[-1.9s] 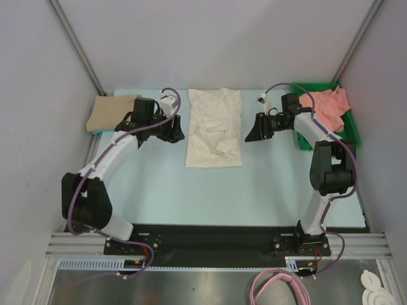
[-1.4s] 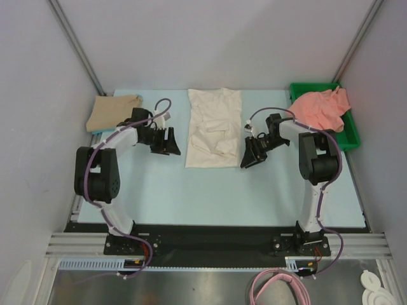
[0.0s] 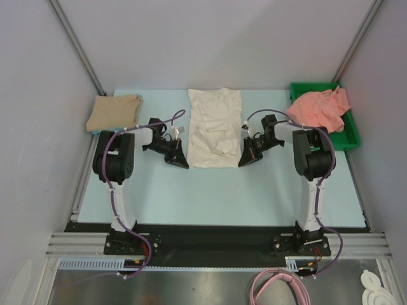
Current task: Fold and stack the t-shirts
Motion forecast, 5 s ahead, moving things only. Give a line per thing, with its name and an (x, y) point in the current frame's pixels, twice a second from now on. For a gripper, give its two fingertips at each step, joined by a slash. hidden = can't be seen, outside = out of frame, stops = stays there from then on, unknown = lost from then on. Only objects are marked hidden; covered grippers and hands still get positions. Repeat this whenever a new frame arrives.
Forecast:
cream t-shirt: (214, 128) (215, 128) (214, 132) (213, 131) (212, 133) (212, 135) (213, 145) (213, 144) (212, 134) stops
robot's left gripper: (189, 167)/(189, 167) (186, 151)/(186, 151) (186, 153)/(186, 153) (184, 150)/(184, 150) (181, 145)/(181, 145) (183, 160)/(183, 160) (182, 176)/(182, 176) (182, 168)/(182, 168) (183, 104)/(187, 106) (173, 123)/(182, 125) (175, 131)/(182, 129)
robot's right gripper: (239, 165)/(239, 165) (245, 155)/(245, 155) (246, 153)/(246, 153) (244, 146)/(244, 146) (246, 145)/(246, 145) (243, 158)/(243, 158) (244, 175)/(244, 175) (243, 168)/(243, 168) (233, 115)/(237, 113) (243, 128)/(248, 126) (228, 132)/(233, 130)

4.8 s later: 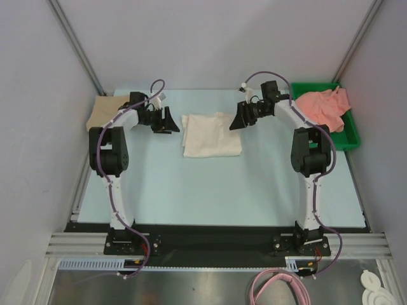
cream t-shirt: (212, 135) (212, 135) (212, 136) (195, 135) (164, 126) (152, 112) (136, 103) (126, 98) (119, 99) (114, 101) (113, 103)
robot's left gripper: (172, 132)/(180, 131) (183, 131)/(189, 128) (196, 136)/(196, 135) (179, 134)/(179, 134) (147, 117)/(147, 117) (137, 98)/(137, 98) (125, 85)/(125, 85) (117, 88)/(117, 88) (105, 90)/(105, 90) (99, 93)/(99, 93) (96, 95)/(96, 95)
robot's right gripper: (230, 129)/(235, 127) (228, 136)/(233, 135) (228, 136)/(233, 136) (243, 131)/(251, 126) (253, 141)/(262, 135) stops

